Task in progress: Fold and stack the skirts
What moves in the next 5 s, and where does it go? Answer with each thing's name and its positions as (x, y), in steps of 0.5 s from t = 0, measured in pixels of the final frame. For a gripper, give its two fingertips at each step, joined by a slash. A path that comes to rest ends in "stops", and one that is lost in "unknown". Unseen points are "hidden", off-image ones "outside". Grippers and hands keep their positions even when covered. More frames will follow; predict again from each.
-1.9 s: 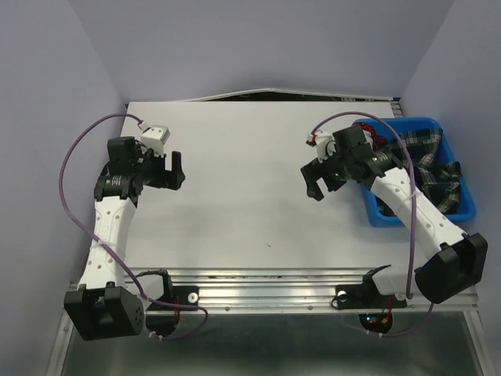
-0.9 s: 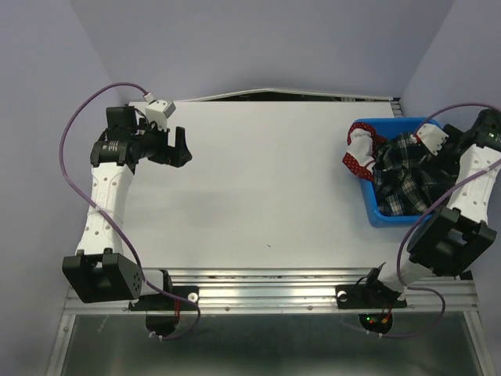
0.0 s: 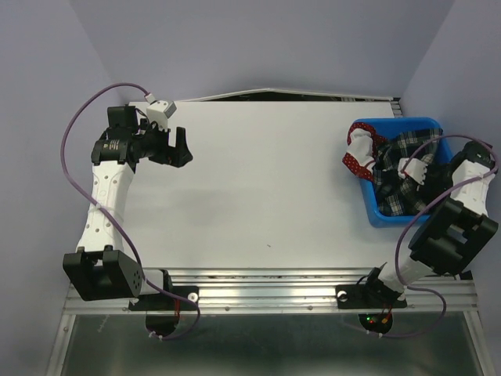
dark plaid skirt: (411, 172) (426, 159) (435, 121) (396, 94) (289, 124) (237, 178) (233, 199) (233, 199) (236, 196) (233, 179) (225, 126)
robot's left gripper: (170, 150)/(192, 157) (169, 144)/(192, 150) (166, 134)/(190, 139) (166, 132)/(190, 135) (154, 136)/(176, 137) (149, 152)/(173, 154) (149, 184)/(171, 186) (156, 202)/(175, 201) (161, 203)/(176, 201) (167, 175)/(167, 175) (155, 118)/(155, 118)
robot's right gripper: (425, 188)/(425, 187) (489, 93)/(489, 93) outside outside outside (280, 134)/(280, 134) (285, 200)/(299, 175) (242, 163)/(256, 144) (231, 151)/(247, 143) (235, 134)/(235, 134) (253, 79)/(253, 79)

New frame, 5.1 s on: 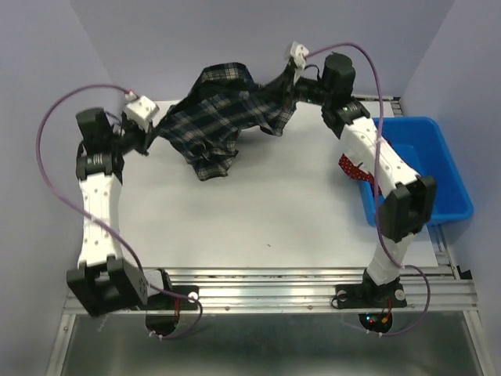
dark plaid skirt: (223, 114) (229, 173) (229, 173) (229, 173) (229, 173) (229, 173) (230, 171) (233, 162) (235, 163) stops
robot's left gripper: (158, 131)/(158, 131) (160, 187)/(174, 204) (172, 191)/(181, 208) (180, 187)/(191, 202) (175, 206)/(187, 221) (183, 202)/(196, 219) (183, 202)/(189, 209) (183, 174)/(183, 174) (195, 173)/(195, 173) (198, 169)/(198, 169) (199, 166)/(199, 166)
robot's right gripper: (259, 91)/(259, 90) (287, 198)/(294, 175) (276, 205)/(283, 191) (276, 226)/(285, 208) (276, 175)/(289, 163) (267, 190)/(280, 178) (273, 181)/(275, 180) (279, 161)/(279, 161) (264, 178)/(278, 159) (263, 158)/(268, 152) (262, 148)/(270, 138)

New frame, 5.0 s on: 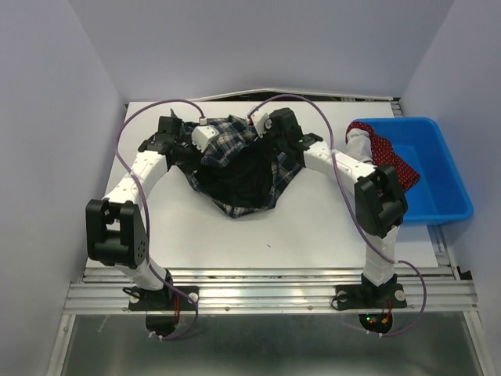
dark plaid skirt: (238, 162) (239, 156) (236, 154) (239, 149) (252, 147) (264, 160) (257, 173) stops
robot's left gripper: (199, 166)/(199, 166) (196, 168)/(204, 180) (242, 209)/(244, 223) (257, 199)/(259, 206) (234, 182)/(234, 182) (207, 192)/(207, 192) (183, 202)/(190, 219) (162, 191)/(176, 206) (139, 198)/(156, 208) (145, 209)/(158, 226) (164, 190)/(170, 212)
robot's right gripper: (262, 148)/(270, 138) (272, 131)/(272, 131) (272, 130)/(272, 130) (272, 129)/(272, 129) (287, 102)/(287, 102) (288, 131)/(288, 131) (282, 145)/(299, 135) (292, 170)/(295, 146) (276, 195)/(282, 171) (271, 175)/(271, 174) (270, 169)/(270, 169)

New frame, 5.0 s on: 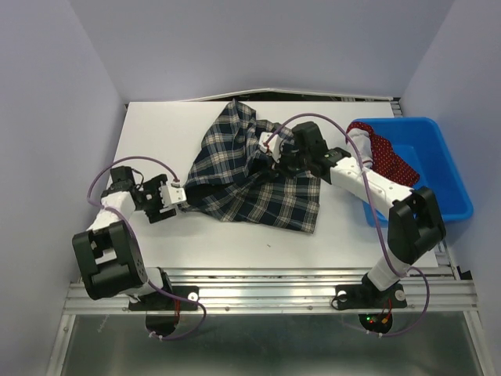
dark plaid skirt: (255, 172) (256, 170) (252, 158) (239, 139) (226, 120) (219, 104) (232, 117) (234, 151) (237, 162) stops
robot's left gripper: (164, 190)/(170, 212) (189, 186)/(189, 197) (158, 117)/(158, 117) (139, 104)/(139, 104) (152, 113)/(152, 113) (151, 64)/(151, 64) (166, 174)/(181, 193) (168, 175)/(181, 190) (181, 191)/(189, 195) (165, 172)/(179, 191) (172, 182)/(178, 204)
robot's right gripper: (270, 169)/(270, 169) (270, 170)/(271, 169) (282, 99)/(282, 98) (291, 81)/(291, 81) (278, 93)/(278, 92) (278, 55)/(279, 54) (302, 190)/(304, 165) (285, 164)/(294, 145) (281, 192)/(288, 184) (291, 190)/(301, 170) (302, 202)/(301, 178)

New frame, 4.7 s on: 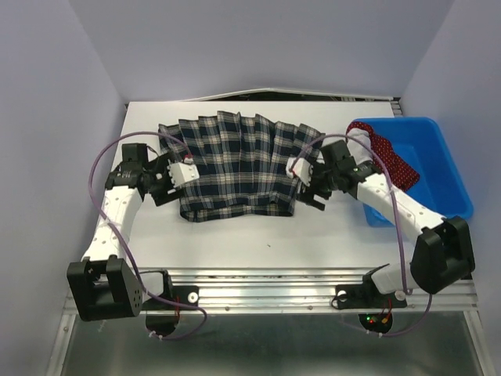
dark plaid skirt: (237, 163) (237, 163) (237, 163) (237, 163) (235, 162) (229, 160) (223, 155) (226, 149) (230, 143) (249, 138) (267, 143)
robot's left gripper: (165, 171)/(173, 194) (168, 183)/(178, 203) (158, 181)/(171, 199) (157, 188)/(167, 207) (157, 194)/(166, 215) (162, 209)/(167, 233) (179, 204)/(186, 227) (200, 196)/(206, 220) (206, 192)/(215, 214) (189, 184)/(189, 184) (163, 120)/(163, 120)
robot's right gripper: (305, 204)/(310, 180) (291, 195)/(285, 172) (279, 204)/(266, 187) (275, 211)/(268, 205) (266, 203)/(266, 203) (252, 160)/(252, 160) (251, 119)/(251, 119) (254, 96)/(254, 96) (256, 94)/(256, 94) (269, 89)/(269, 89) (316, 60)/(316, 60)

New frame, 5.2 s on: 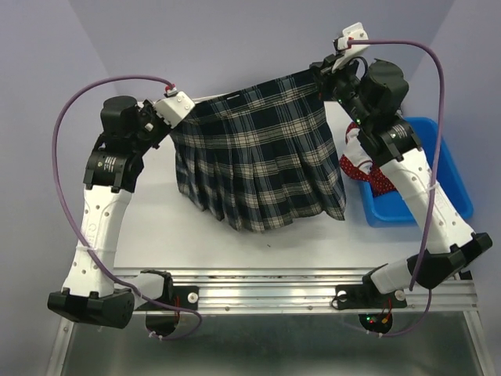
dark plaid skirt: (260, 155) (241, 117) (239, 92) (243, 138) (245, 164) (244, 169) (242, 179) (240, 189) stops
robot's left gripper: (160, 117)/(160, 117) (173, 75)/(173, 75) (170, 111)/(170, 111) (174, 185)/(186, 205) (180, 171)/(193, 187) (190, 182)/(198, 185) (191, 153)/(201, 159) (209, 158)/(219, 167) (205, 169)/(212, 176) (197, 167)/(203, 172) (205, 155)/(213, 160)
robot's right gripper: (316, 60)/(316, 60) (305, 44)/(305, 44) (295, 79)/(295, 79) (294, 202)/(295, 177) (284, 167)/(293, 147) (281, 212)/(287, 197) (262, 179)/(269, 165) (271, 169)/(273, 153) (273, 175)/(274, 174) (273, 181)/(284, 173) (286, 207)/(295, 197)

